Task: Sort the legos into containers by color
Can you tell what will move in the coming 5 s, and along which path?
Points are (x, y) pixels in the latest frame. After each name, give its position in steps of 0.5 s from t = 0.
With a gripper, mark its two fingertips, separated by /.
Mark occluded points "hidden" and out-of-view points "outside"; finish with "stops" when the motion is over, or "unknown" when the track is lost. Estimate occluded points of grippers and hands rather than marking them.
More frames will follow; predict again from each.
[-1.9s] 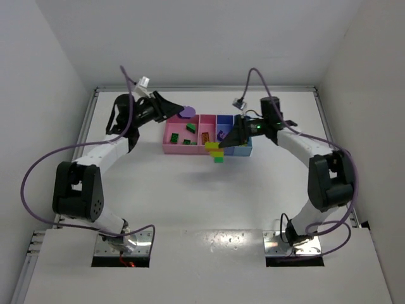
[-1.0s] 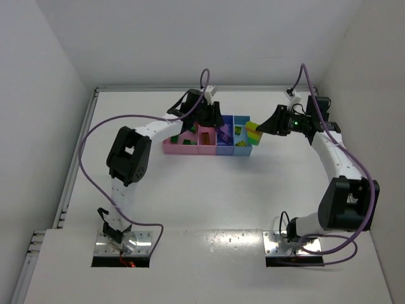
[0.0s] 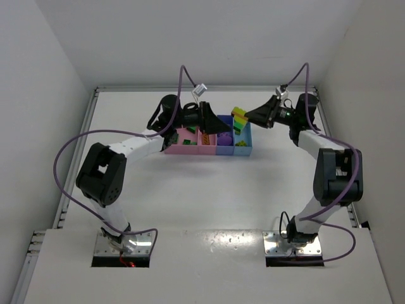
green square lego: (238, 126) (232, 127) (232, 131) (222, 139) (185, 127) (174, 137) stops
short lime lego: (240, 120) (233, 122) (232, 119) (234, 111) (233, 112) (228, 118) (224, 121) (222, 120) (220, 119) (219, 124) (223, 123)
flat orange lego plate: (240, 116) (232, 117) (231, 115) (233, 106) (232, 107) (227, 113) (223, 116) (220, 115) (218, 114) (225, 109) (248, 107)
long lime lego: (240, 113) (232, 113) (232, 111) (234, 101) (233, 103) (227, 109) (223, 112) (220, 111) (218, 110) (225, 104) (249, 102)
robot's left gripper: (227, 125)/(231, 128) (228, 128)/(232, 130) (229, 127)/(231, 128) (218, 139)/(221, 140) (178, 128)/(186, 127) (196, 119)/(202, 117) (213, 113)/(217, 113) (213, 114)/(217, 114) (217, 118)/(219, 118) (216, 124)/(218, 124) (214, 116)/(217, 117)
robot's right gripper: (245, 115)/(246, 118) (237, 116)/(238, 118) (236, 113)/(237, 115) (240, 102)/(241, 104) (239, 105)/(239, 107) (235, 110)/(235, 112) (227, 114)/(227, 116) (226, 111)/(226, 113) (223, 111)/(223, 112) (227, 100)/(227, 102) (250, 110)/(251, 112)

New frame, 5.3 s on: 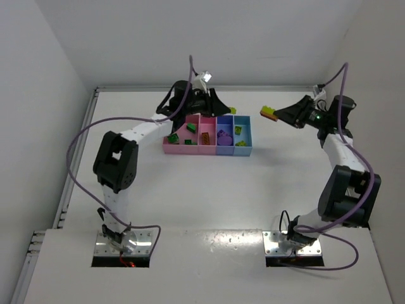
short lime lego: (232, 111) (238, 129) (243, 139) stops
flat orange lego plate: (268, 116) (270, 122) (267, 123) (257, 123) (250, 123) (249, 126) (249, 130) (222, 111) (212, 125) (207, 130) (207, 130)
long lime lego: (270, 111) (270, 117) (268, 119) (258, 118) (250, 118) (250, 113) (254, 104) (259, 104) (259, 113) (250, 116) (244, 124)
robot's left gripper: (226, 110)/(230, 110) (235, 126)/(241, 126) (238, 126)/(244, 124) (245, 121)/(246, 121) (244, 123)/(246, 123) (245, 122)/(245, 122) (243, 133)/(244, 133) (213, 111)/(217, 112) (197, 123)/(204, 124) (195, 120)/(210, 120) (172, 110)/(189, 107)
robot's right gripper: (274, 113)/(275, 115) (277, 120)/(279, 122) (273, 120)/(275, 122) (262, 119)/(262, 121) (254, 119)/(255, 121) (254, 118)/(254, 120) (260, 99)/(261, 101) (265, 103)/(266, 105) (265, 114)/(268, 115) (253, 113)/(257, 113) (246, 121)/(250, 120)

